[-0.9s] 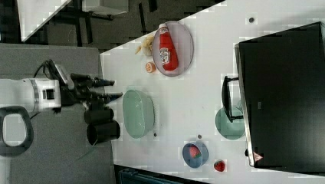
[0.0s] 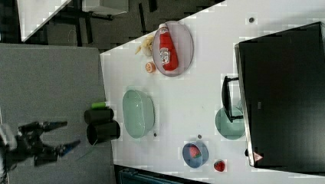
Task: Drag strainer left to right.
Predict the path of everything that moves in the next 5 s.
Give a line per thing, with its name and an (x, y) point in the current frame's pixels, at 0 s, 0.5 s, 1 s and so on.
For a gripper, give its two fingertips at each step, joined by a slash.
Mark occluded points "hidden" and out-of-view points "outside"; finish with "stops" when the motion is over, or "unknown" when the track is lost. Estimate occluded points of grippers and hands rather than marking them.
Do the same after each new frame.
green oval strainer: (138, 113) (138, 113) (138, 113) (138, 113) (139, 114) (141, 115) (145, 116) (159, 112) (175, 110) (185, 109) (195, 108)
black two-finger gripper: (68, 123)/(80, 142) (94, 119)/(99, 139) (115, 113)/(116, 133) (130, 106)/(133, 126) (142, 102)/(145, 122) (145, 103)/(148, 123) (149, 103)/(151, 124) (168, 99)/(169, 121) (189, 95)/(189, 118) (198, 93)/(198, 118) (204, 92)/(206, 117)

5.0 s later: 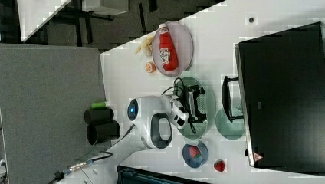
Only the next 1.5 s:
black two-finger gripper: (205, 91)/(206, 117) (175, 99)/(179, 124) (145, 107)/(152, 130) (119, 113)/(128, 136)

